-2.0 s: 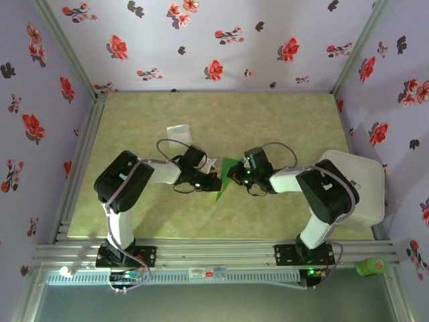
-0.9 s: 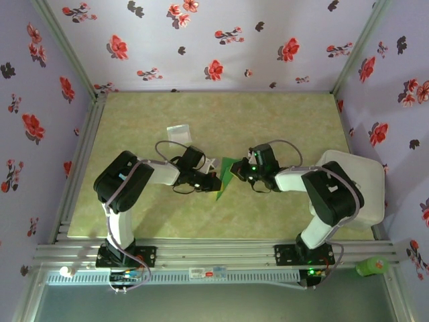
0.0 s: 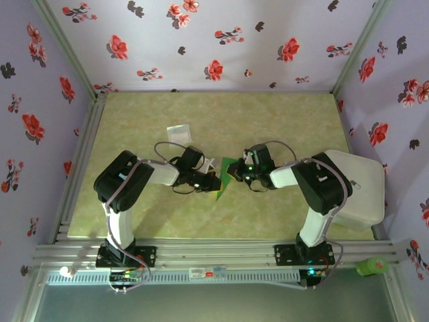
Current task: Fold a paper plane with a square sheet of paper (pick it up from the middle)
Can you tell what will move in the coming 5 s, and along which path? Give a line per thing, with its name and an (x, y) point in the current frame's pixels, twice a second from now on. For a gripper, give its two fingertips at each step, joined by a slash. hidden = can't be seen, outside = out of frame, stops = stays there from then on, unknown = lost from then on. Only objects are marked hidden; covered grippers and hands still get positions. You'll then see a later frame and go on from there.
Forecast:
robot's left gripper: (223, 189)/(223, 189) (223, 189)/(223, 189) (221, 193)/(221, 192) (221, 192)/(222, 192) (221, 194)/(221, 194) (219, 198)/(220, 198) (219, 200)/(219, 200) (215, 204)/(217, 204) (222, 183)/(223, 183) (227, 187)/(227, 187) (225, 196)/(226, 196)

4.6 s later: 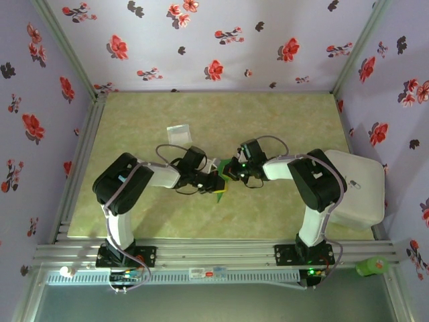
robot's left gripper: (227, 189)/(227, 189) (225, 196)/(226, 196) (222, 204)/(222, 204) (224, 187)/(224, 187) (227, 182)/(227, 182) (224, 187)/(224, 187) (220, 193)/(220, 193) (219, 194)/(220, 194) (219, 194)/(219, 194) (219, 194)/(219, 194) (212, 197)/(212, 197)
robot's right gripper: (224, 174)/(224, 174) (224, 174)/(224, 174) (224, 174)/(224, 174) (223, 174)/(223, 174) (223, 174)/(223, 174) (223, 174)/(223, 174) (234, 169)/(234, 170) (224, 180)/(224, 180) (223, 178)/(223, 178) (228, 170)/(229, 171) (232, 167)/(232, 167)

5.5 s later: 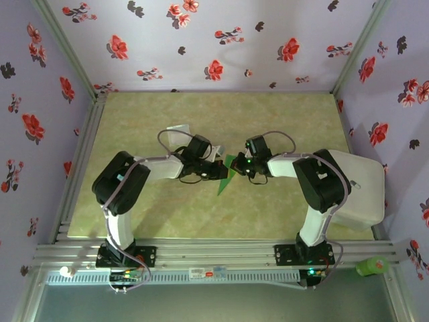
green folded paper plane: (229, 170) (229, 170) (229, 171) (230, 171) (229, 175) (226, 178) stops
robot's left gripper: (229, 175)/(229, 175) (228, 179)/(228, 179) (227, 181)/(227, 181) (227, 181)/(227, 181) (225, 185)/(226, 185) (224, 188)/(224, 188) (224, 188)/(224, 188) (223, 189)/(224, 189) (222, 190)/(222, 190) (228, 190)/(228, 190) (217, 204)/(217, 204)
robot's right gripper: (232, 168)/(232, 168) (232, 168)/(232, 168) (234, 167)/(235, 167) (247, 160)/(247, 160) (248, 152)/(249, 152) (237, 170)/(237, 170) (248, 160)/(248, 161) (231, 170)/(231, 170) (231, 175)/(231, 175) stops

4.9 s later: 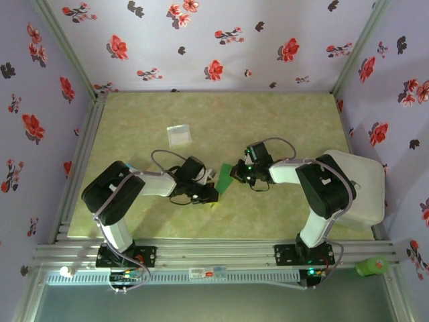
green folded paper plane: (225, 180) (225, 180) (223, 181) (220, 183) (220, 184) (220, 184) (221, 184) (222, 184) (222, 183) (221, 180) (214, 176)
robot's left gripper: (219, 201)/(219, 201) (210, 209)/(210, 209) (208, 189)/(208, 189) (204, 183)/(205, 183) (207, 186)/(209, 185) (209, 192)/(212, 191) (211, 190)/(214, 189) (212, 189)/(216, 188) (216, 191)/(219, 191) (218, 185)/(218, 185) (211, 182)/(211, 182)
robot's right gripper: (232, 175)/(232, 175) (231, 175)/(231, 175) (230, 175)/(230, 175) (225, 177)/(225, 177) (234, 177)/(235, 177) (235, 176)/(236, 176) (235, 177)/(237, 178) (237, 179)/(238, 180) (237, 179)/(238, 179) (235, 175)/(239, 177) (220, 170)/(225, 174)

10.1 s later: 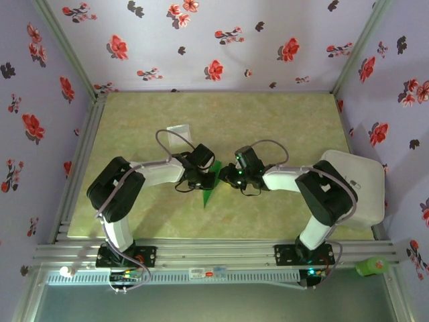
robot's left gripper: (210, 186)/(212, 186) (205, 184)/(207, 184) (206, 184)/(209, 184) (205, 182)/(212, 182) (204, 182)/(212, 181) (203, 182)/(211, 181) (203, 178)/(212, 177) (185, 161)/(202, 158) (110, 166)/(134, 158) (118, 153)/(142, 151) (113, 153)/(136, 150)
robot's right gripper: (220, 177)/(224, 180) (232, 172)/(238, 175) (234, 176)/(240, 179) (235, 175)/(241, 178) (239, 175)/(245, 179) (240, 175)/(246, 179) (240, 176)/(247, 180) (259, 151)/(274, 155) (289, 147)/(309, 150) (288, 154)/(310, 158) (290, 148)/(312, 152)

